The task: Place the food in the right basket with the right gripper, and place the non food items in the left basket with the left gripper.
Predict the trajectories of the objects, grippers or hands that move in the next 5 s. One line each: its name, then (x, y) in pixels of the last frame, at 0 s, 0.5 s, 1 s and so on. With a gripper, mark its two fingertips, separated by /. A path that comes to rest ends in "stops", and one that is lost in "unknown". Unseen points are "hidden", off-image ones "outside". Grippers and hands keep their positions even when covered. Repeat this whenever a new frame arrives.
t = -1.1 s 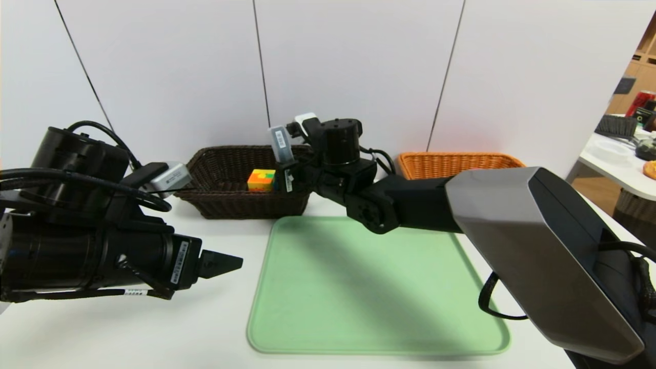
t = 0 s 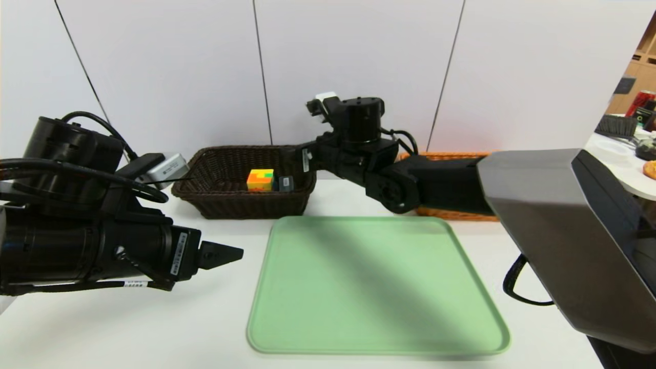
robot's left gripper: (192, 240)/(240, 250) (186, 219)/(234, 226) (169, 215)/(219, 221) (165, 228)/(215, 234) (143, 250)/(194, 262) (98, 291)/(153, 311) (64, 335)/(120, 361) outside outside outside outside
robot's right gripper: (287, 145)/(321, 135) (339, 123)/(377, 117) (396, 138)/(441, 130) (467, 204)/(518, 190) (537, 265)/(587, 240) (643, 332)/outside outside outside outside stops

